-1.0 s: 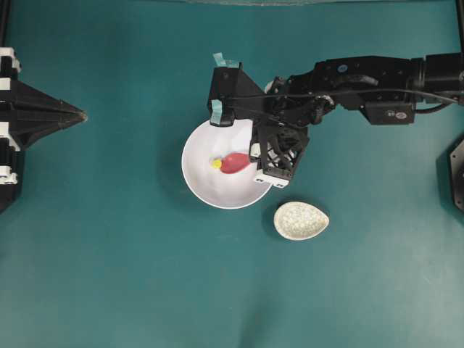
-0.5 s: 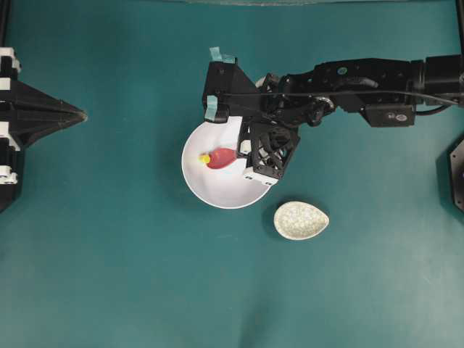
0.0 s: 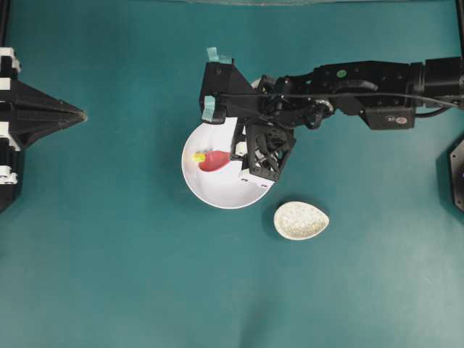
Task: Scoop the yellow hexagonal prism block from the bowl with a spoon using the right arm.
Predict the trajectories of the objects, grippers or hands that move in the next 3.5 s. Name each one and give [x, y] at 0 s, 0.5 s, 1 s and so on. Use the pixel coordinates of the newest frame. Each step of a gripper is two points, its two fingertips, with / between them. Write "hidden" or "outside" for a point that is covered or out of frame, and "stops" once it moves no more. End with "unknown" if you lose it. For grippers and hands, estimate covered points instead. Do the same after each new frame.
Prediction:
red spoon: [228, 156] [225, 155] [228, 152] [231, 145] [243, 132] [256, 132] stops
yellow hexagonal block: [199, 157] [197, 157] [199, 155] [197, 147] [206, 132] [220, 131] stops
right gripper: [233, 148]/[231, 158] [228, 146]/[227, 156] [231, 143]/[230, 154] [234, 135]/[232, 146] [249, 123]/[247, 136] [266, 123]/[265, 138] stops

